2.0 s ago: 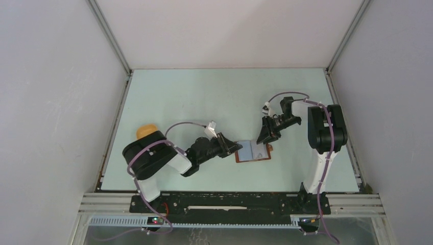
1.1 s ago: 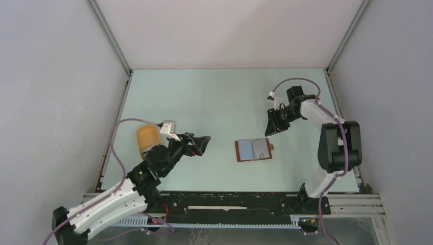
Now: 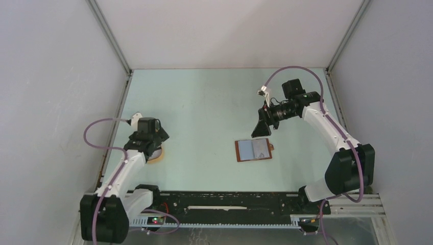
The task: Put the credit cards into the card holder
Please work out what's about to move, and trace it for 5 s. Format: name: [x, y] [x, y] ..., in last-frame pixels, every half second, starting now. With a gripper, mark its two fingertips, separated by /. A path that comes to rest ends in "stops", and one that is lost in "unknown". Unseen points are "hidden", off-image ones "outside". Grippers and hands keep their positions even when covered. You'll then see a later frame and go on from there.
orange oval tray: [154, 144] [154, 144] [171, 142] [187, 139] [201, 138] [201, 138] [202, 139] [203, 140] [204, 143] [205, 145] [205, 147]
grey card with black stripe: [154, 153] [154, 153] [169, 150] [183, 147] [195, 144] [195, 144] [195, 144] [196, 146] [196, 148] [195, 149] [193, 151]
robot's left gripper: [149, 145]/[163, 136] [162, 142]/[163, 142] [184, 137]/[184, 137] [208, 145]/[208, 145] [196, 126]/[210, 132] [177, 144]/[188, 139] [181, 151]/[187, 146] [185, 148]/[187, 146] stops
robot's right gripper: [252, 135]/[256, 128] [252, 136]/[256, 129] [252, 136]/[256, 129] [254, 134]/[258, 128] [243, 138]/[247, 131] [206, 132]/[210, 126] [197, 140]/[204, 135] [193, 145]/[200, 141] [192, 146]/[199, 144] [190, 145]/[195, 144] [193, 146]/[196, 147]

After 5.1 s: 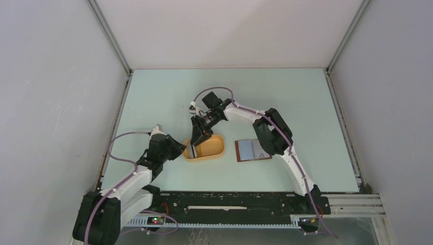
grey card with black stripe: [193, 151] [196, 150] [199, 148] stops
robot's right gripper: [191, 145]/[194, 146] [189, 150]/[194, 150] [195, 148]/[200, 147] [198, 147]/[202, 147] [202, 143]/[205, 143] [203, 142]/[204, 142] [199, 144]/[202, 145] [195, 148]/[198, 147] [198, 145]/[200, 145] [201, 143]/[204, 143] [204, 142]/[205, 142]

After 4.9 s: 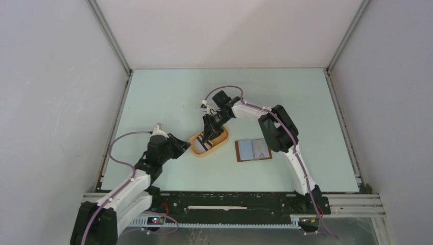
gold card with black stripe: [206, 142] [208, 141] [211, 138] [221, 134] [242, 135] [246, 134] [245, 135] [242, 141] [245, 147] stops
robot's left gripper: [189, 145]/[189, 144] [189, 145]/[189, 144] [188, 144]/[189, 143] [190, 141]/[195, 138] [220, 145]/[227, 148] [235, 132]/[241, 136] [241, 131]/[241, 131] [237, 134]/[237, 134] [244, 142]/[244, 142] stops
robot's right gripper: [204, 142]/[205, 142] [206, 141]/[207, 141] [210, 138]/[210, 138] [221, 133]/[221, 133] [245, 137]/[245, 137] [246, 134]/[246, 134] [246, 134]/[246, 134] [258, 136]/[261, 130] [263, 146]/[264, 145] [266, 151]/[266, 151] [266, 151]/[267, 151]

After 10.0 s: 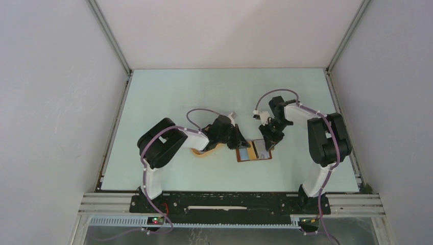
gold card with black stripe: [251, 150] [252, 151] [253, 151] [255, 152] [257, 152] hidden hidden [262, 151] stops
robot's left gripper: [250, 147]/[250, 147] [251, 147]/[251, 147] [252, 147]/[252, 147] [254, 148]/[254, 148] [254, 149]/[255, 148] [254, 149]/[256, 148] [254, 149]/[256, 148] [254, 149]/[257, 148] [254, 149]/[257, 147] [248, 141]/[253, 140] [223, 131]/[229, 133]
robot's right gripper: [267, 150]/[268, 149] [267, 150]/[268, 149] [267, 150]/[268, 149] [265, 147]/[267, 145] [256, 157]/[256, 155] [246, 155]/[246, 155] [249, 151]/[249, 151] [254, 151]/[254, 151] [260, 150]/[260, 150] [263, 143]/[263, 138] [254, 134]/[256, 121]

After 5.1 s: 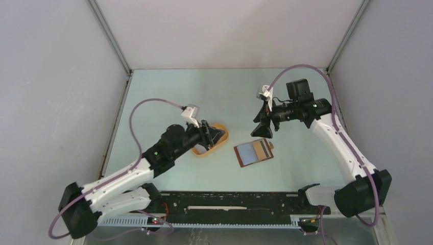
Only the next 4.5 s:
orange oval tray: [209, 141] [209, 141] [209, 141] [209, 141] [210, 141] [210, 141] [214, 145] [218, 148] [218, 145] [219, 142]
grey card with black stripe: [200, 146] [200, 146] [201, 146] [201, 146] [201, 146] [202, 146] [208, 148] [214, 149] [216, 147] [218, 144]
robot's left gripper: [217, 129]/[224, 131] [194, 140]/[209, 142] [187, 150]/[200, 147] [190, 152]/[197, 149] [194, 152]/[197, 151] [194, 152]/[196, 151] [194, 152]/[196, 151] [195, 151]/[197, 151] [197, 151]/[200, 150] [200, 153]/[206, 150]
robot's right gripper: [251, 134]/[254, 121] [226, 140]/[228, 134] [207, 136]/[212, 134] [203, 143]/[210, 141] [201, 144]/[208, 142] [200, 144]/[206, 144] [199, 141]/[204, 143] [197, 148]/[202, 149] [199, 147]/[206, 147] [204, 144]/[211, 144]

